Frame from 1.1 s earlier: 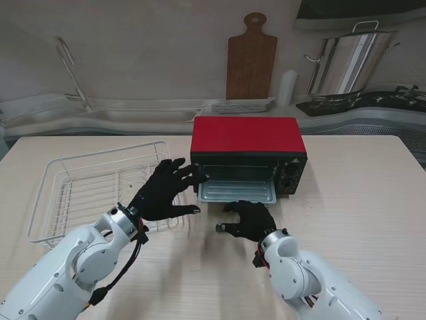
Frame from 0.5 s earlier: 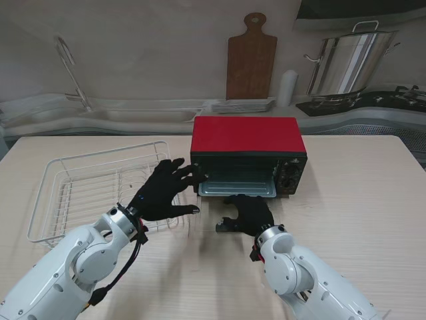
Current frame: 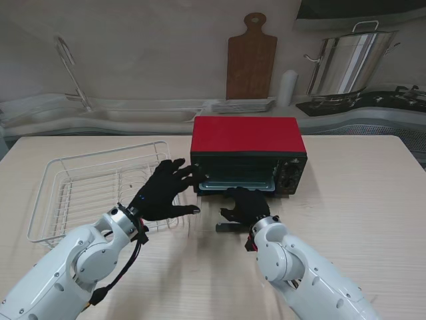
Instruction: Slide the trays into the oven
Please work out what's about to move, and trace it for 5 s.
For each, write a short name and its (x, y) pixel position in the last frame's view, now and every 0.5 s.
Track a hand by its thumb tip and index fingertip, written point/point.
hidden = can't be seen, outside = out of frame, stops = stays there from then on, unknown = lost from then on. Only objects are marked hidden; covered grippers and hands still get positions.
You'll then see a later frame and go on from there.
metal baking tray: (237, 173) (237, 167) (237, 163) (237, 162) (237, 162) (237, 162) (237, 162) (237, 162) (237, 162) (237, 162) hidden
glass oven door with black handle: (238, 214) (238, 214) (238, 214) (238, 214) (238, 214) (238, 214) (238, 214) (238, 214) (238, 211) (238, 199) (237, 183)
right black robot hand: (221, 211)/(224, 193) (217, 201)/(222, 183) (212, 194)/(220, 177) (211, 191)/(220, 175) (213, 197)/(220, 177) (221, 226)/(222, 205) (225, 254)/(223, 232) (225, 265)/(221, 242) (225, 264)/(223, 234) (225, 246)/(225, 214) (222, 218)/(221, 187)

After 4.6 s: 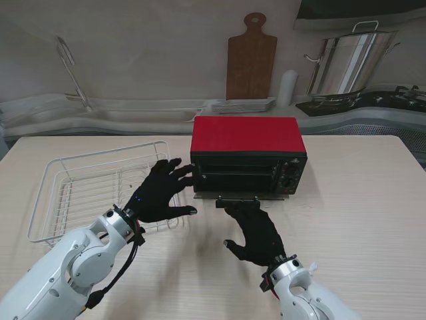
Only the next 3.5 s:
glass oven door with black handle: (238, 196) (237, 180) (236, 173) stops
left black robot hand: (196, 211)/(205, 177) (195, 211)/(204, 176) (195, 211)/(203, 176) (194, 211)/(200, 176) (202, 224)/(202, 189) (202, 228)/(198, 194) (207, 234)/(203, 200) (206, 233)/(201, 199)
right black robot hand: (225, 243)/(225, 209) (221, 213)/(220, 182) (219, 199)/(217, 170) (222, 207)/(222, 173) (234, 232)/(236, 198) (233, 237)/(236, 199) (235, 246)/(236, 206) (236, 245)/(238, 205)

